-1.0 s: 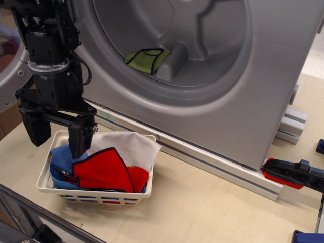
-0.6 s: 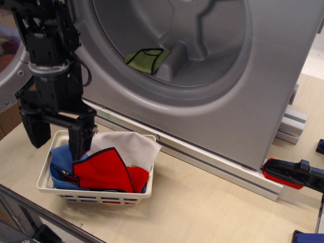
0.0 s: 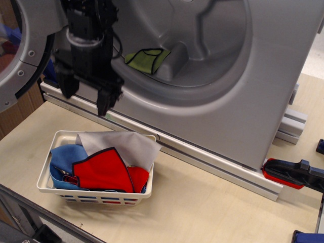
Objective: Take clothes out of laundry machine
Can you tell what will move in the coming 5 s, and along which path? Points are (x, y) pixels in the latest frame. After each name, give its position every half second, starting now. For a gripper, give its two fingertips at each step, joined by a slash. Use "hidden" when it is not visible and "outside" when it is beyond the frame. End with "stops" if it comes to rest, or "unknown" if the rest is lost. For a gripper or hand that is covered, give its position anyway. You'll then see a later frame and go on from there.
green cloth with black trim: (147, 60) (147, 60) (147, 60) (146, 61) (144, 66) (138, 79) (112, 111) (112, 148) (110, 174) (110, 170) (110, 168)
black robot gripper: (68, 98)/(102, 115) (86, 63)/(118, 81) (107, 58)/(135, 78) (127, 54)/(152, 75) (137, 61)/(152, 75) (136, 78)/(141, 82) (109, 108)/(115, 111) (104, 145)/(111, 148) (100, 174)/(108, 177) (75, 155)/(105, 165) (66, 134)/(106, 145)

